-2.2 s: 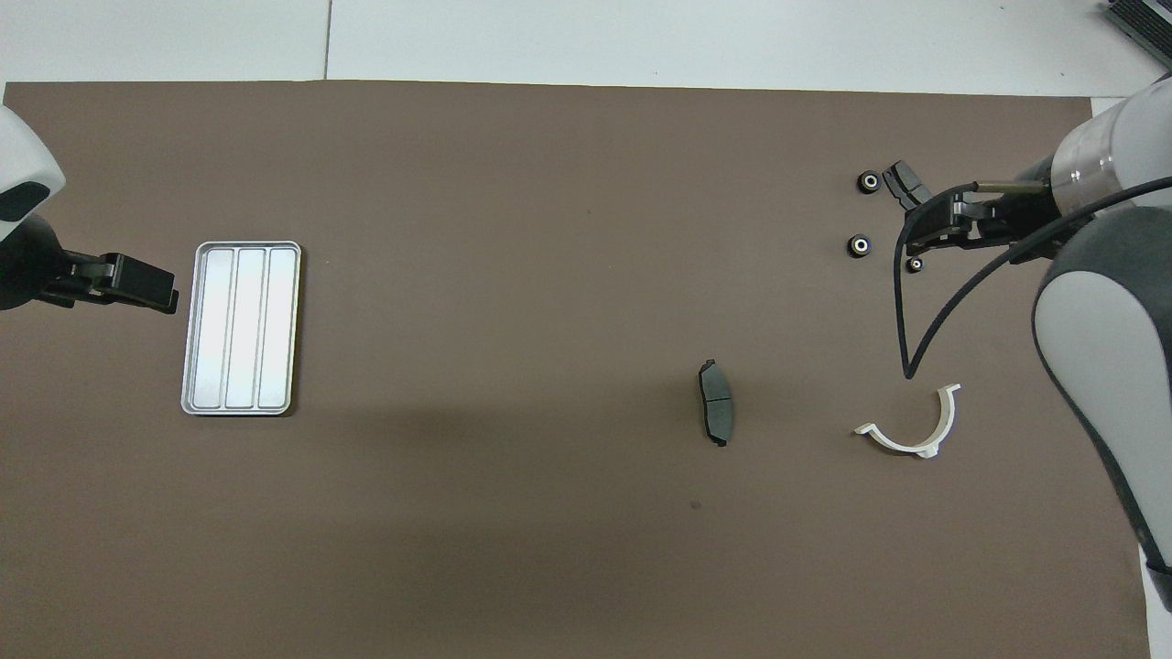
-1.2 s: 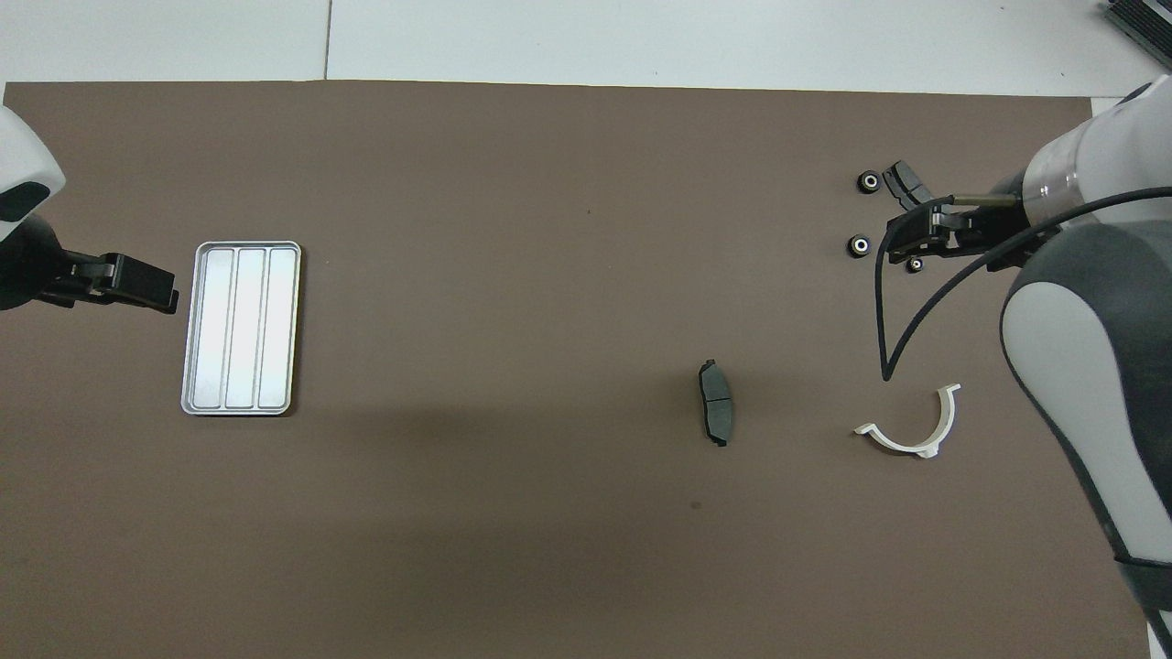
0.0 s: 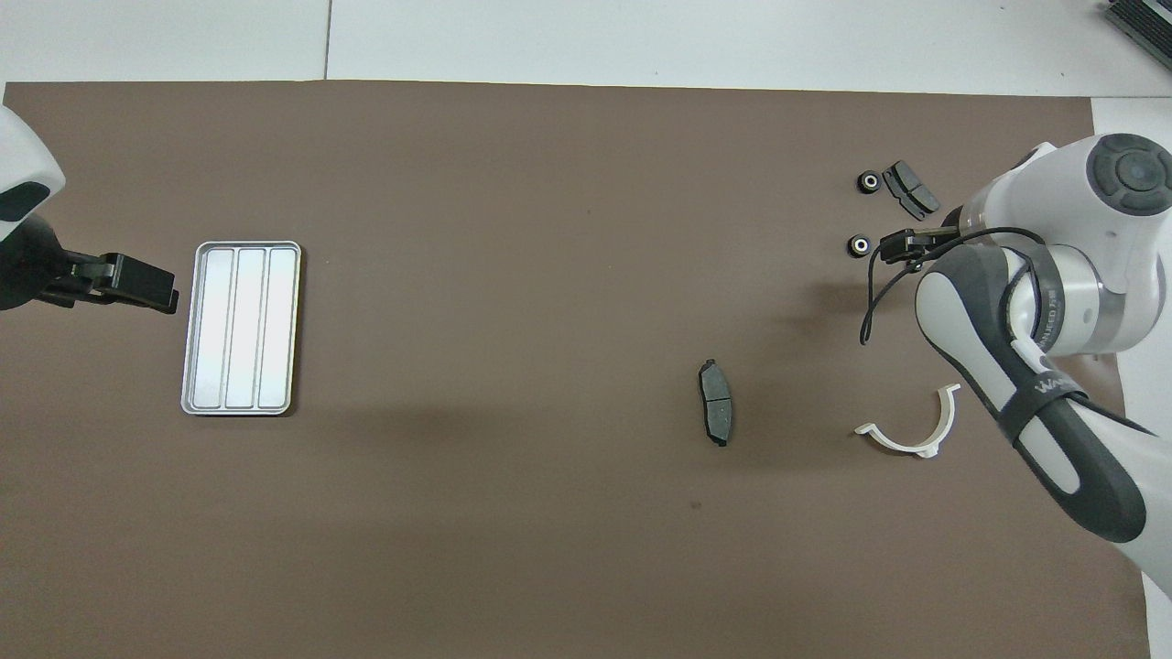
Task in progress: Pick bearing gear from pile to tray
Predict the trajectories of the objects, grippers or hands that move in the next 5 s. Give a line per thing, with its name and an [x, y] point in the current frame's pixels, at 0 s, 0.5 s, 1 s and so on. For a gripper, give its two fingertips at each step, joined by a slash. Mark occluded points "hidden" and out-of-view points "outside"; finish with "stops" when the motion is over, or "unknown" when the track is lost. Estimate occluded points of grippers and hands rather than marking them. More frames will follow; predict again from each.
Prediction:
robot's left gripper: [165, 301]/[68, 296] [165, 301]/[68, 296] [165, 301]/[68, 296] [165, 301]/[68, 296] [165, 301]/[68, 296] [165, 301]/[68, 296] [165, 301]/[68, 296] [165, 301]/[68, 296] [165, 301]/[68, 296] [169, 296]/[72, 293] [280, 254]/[195, 267]
robot's right gripper: [964, 258]/[899, 257] [950, 264]/[900, 263] [938, 264]/[907, 263] [930, 264]/[907, 264] [925, 264]/[909, 263] [918, 252]/[901, 252] [790, 236]/[772, 237] [632, 278]/[614, 279] [531, 305]/[514, 308] [501, 326]/[461, 332] [573, 284]/[513, 286]

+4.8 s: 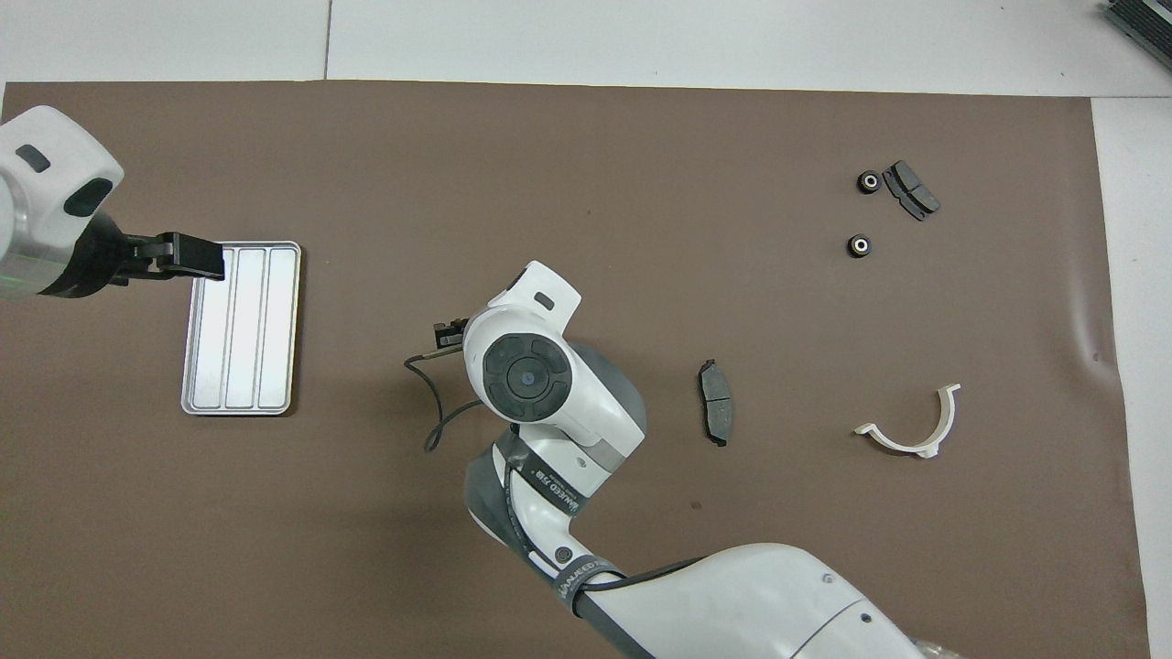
small black bearing gear: hidden [480, 331] [480, 331] hidden hidden hidden hidden hidden [249, 293] stops
robot's left gripper: [215, 267]/[124, 273] [390, 252]/[316, 272] [472, 290]/[423, 309] [493, 317]/[461, 332] [492, 324]/[470, 335] [466, 310]/[451, 317] [276, 272]/[258, 278] [216, 288]/[199, 292] [255, 284]/[226, 291] [240, 263]/[168, 275] [292, 262]/[215, 276]
robot's right gripper: [524, 316]/[463, 324] [679, 228]/[620, 223] [832, 197]/[776, 196] [868, 214]/[815, 215] [872, 229]/[826, 229] [878, 239]/[840, 238] [876, 243]/[842, 242] [868, 247]/[843, 246] [861, 244]/[838, 244] [744, 216]/[719, 221] [584, 255]/[560, 263]

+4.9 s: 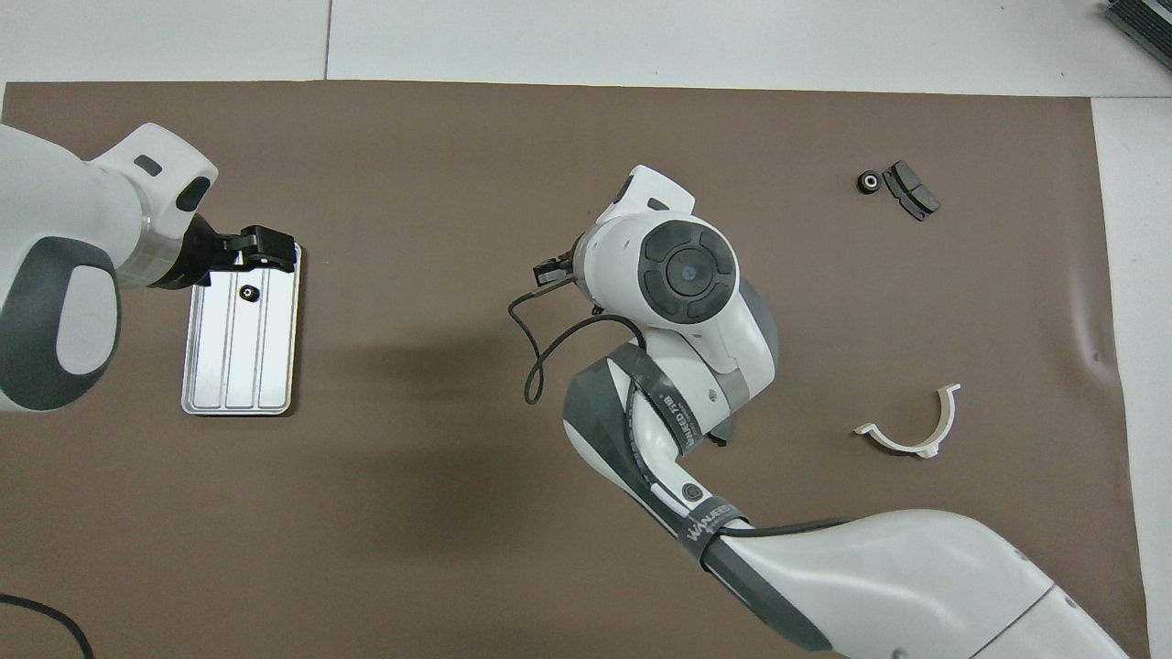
black bearing gear: hidden hidden hidden [518, 304] hidden hidden hidden hidden hidden hidden [256, 346]
robot's left gripper: [278, 261]/[200, 275] [355, 260]/[280, 284] [405, 258]/[335, 288] [517, 266]/[459, 300] [533, 271]/[492, 298] [534, 296]/[505, 314] [529, 301]/[509, 313] [473, 270]/[451, 282] [282, 261]/[256, 271] [247, 318]/[222, 324] [264, 339]/[221, 348]
robot's right gripper: [599, 252]/[574, 259] [529, 289]/[506, 296] [567, 271]/[503, 283] [738, 193]/[672, 200] [883, 181]/[819, 188] [914, 193]/[856, 199] [906, 186]/[854, 193] [897, 178]/[852, 184] [891, 178]/[847, 183] [890, 175]/[850, 180] [896, 176]/[857, 180]

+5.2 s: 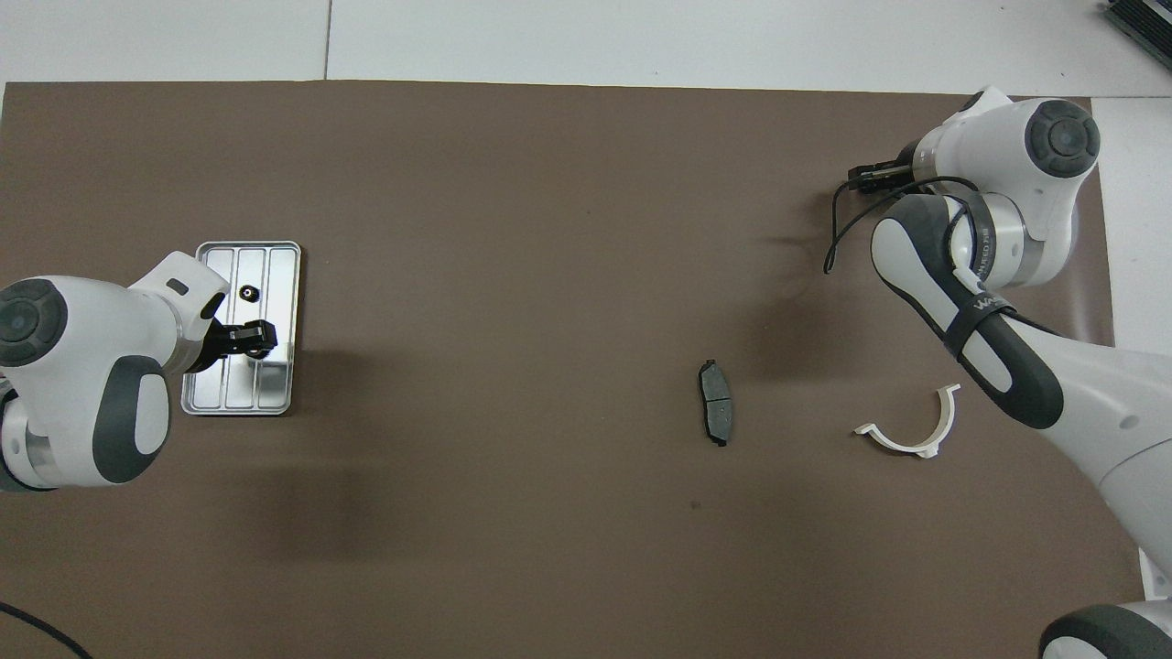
robot's left gripper: [267, 327]/[202, 340] [240, 297]/[162, 309] [190, 314]/[99, 313] [180, 319]/[87, 316] [185, 304]/[93, 306] [338, 251]/[260, 271] [385, 218]/[316, 246] [442, 230]/[381, 262] [481, 251]/[441, 281] [490, 273]/[457, 297] [473, 275]/[454, 288]
robot's right gripper: [895, 177]/[857, 180] [884, 182]/[855, 184] [880, 182]/[858, 184] [825, 177]/[803, 180] [669, 197]/[646, 203] [556, 231]/[534, 240] [500, 271]/[450, 284] [583, 222]/[510, 234] [781, 188]/[694, 190] [984, 227]/[892, 219] [971, 278]/[880, 272]

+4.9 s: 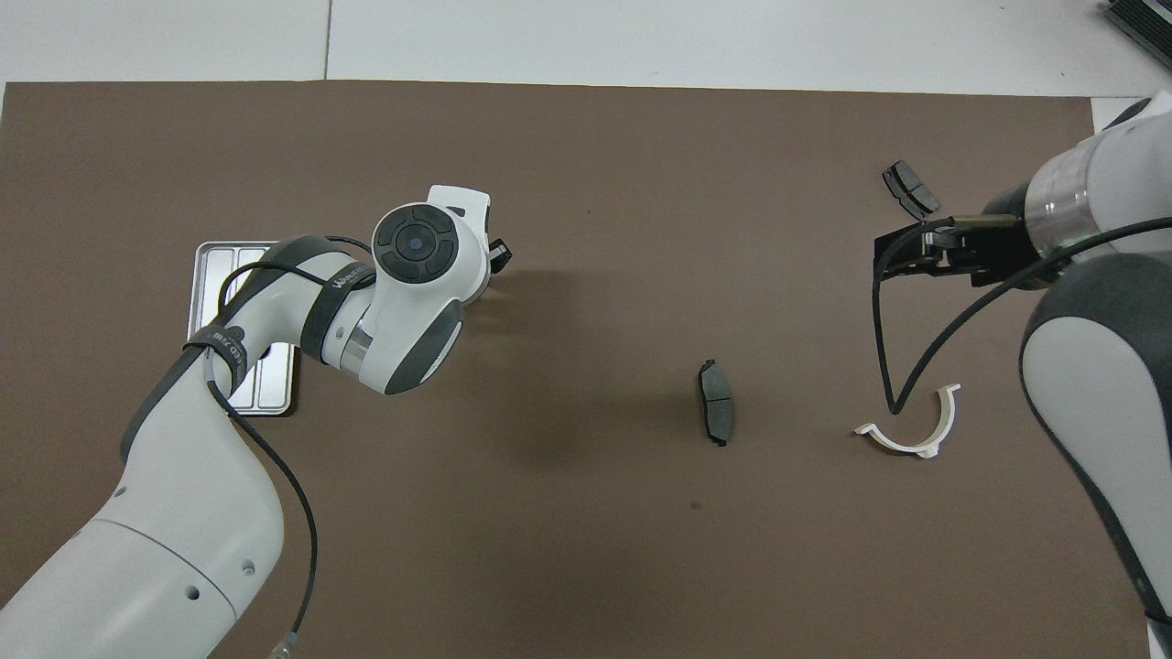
robot's left gripper: [479, 276]/[461, 290] [386, 248]/[364, 261] [228, 289]/[202, 296] [211, 353]/[186, 358] [228, 352]/[164, 364] [226, 321]/[153, 327] [203, 317]/[117, 315] [159, 302]/[57, 296] [155, 299]/[50, 291] [130, 293]/[21, 287] [135, 290]/[31, 288]
robot's right gripper: [971, 273]/[881, 267] [978, 288]/[887, 283] [1002, 282]/[911, 274] [1040, 283]/[948, 280] [1075, 285]/[980, 281] stops

